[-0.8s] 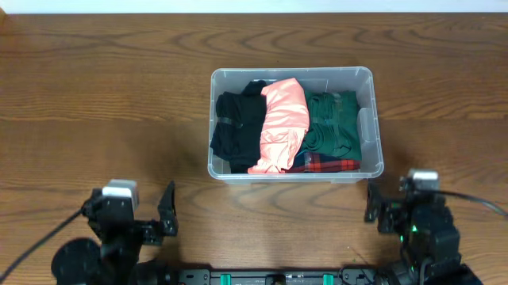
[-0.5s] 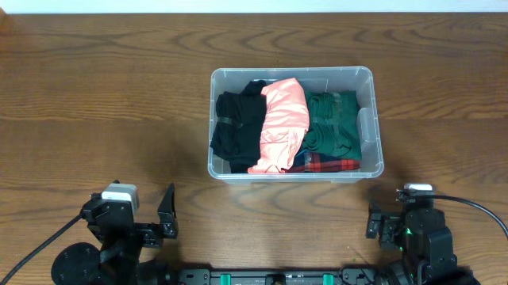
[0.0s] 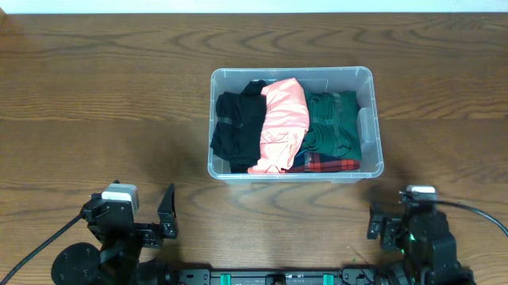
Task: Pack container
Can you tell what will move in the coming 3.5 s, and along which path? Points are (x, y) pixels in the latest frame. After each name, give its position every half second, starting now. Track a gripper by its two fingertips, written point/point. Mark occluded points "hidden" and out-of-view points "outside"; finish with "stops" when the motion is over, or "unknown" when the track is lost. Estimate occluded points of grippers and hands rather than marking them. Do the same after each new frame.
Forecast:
robot's left gripper: (121, 183)/(172, 186) (121, 183)/(172, 186) (122, 183)/(172, 186) (122, 183)/(172, 186) (122, 183)/(172, 186) (141, 160)/(186, 167) (139, 160)/(182, 161) (139, 160)/(181, 161)
robot's right gripper: (374, 203)/(419, 206) (391, 169)/(438, 175) (370, 158)/(415, 158) stops

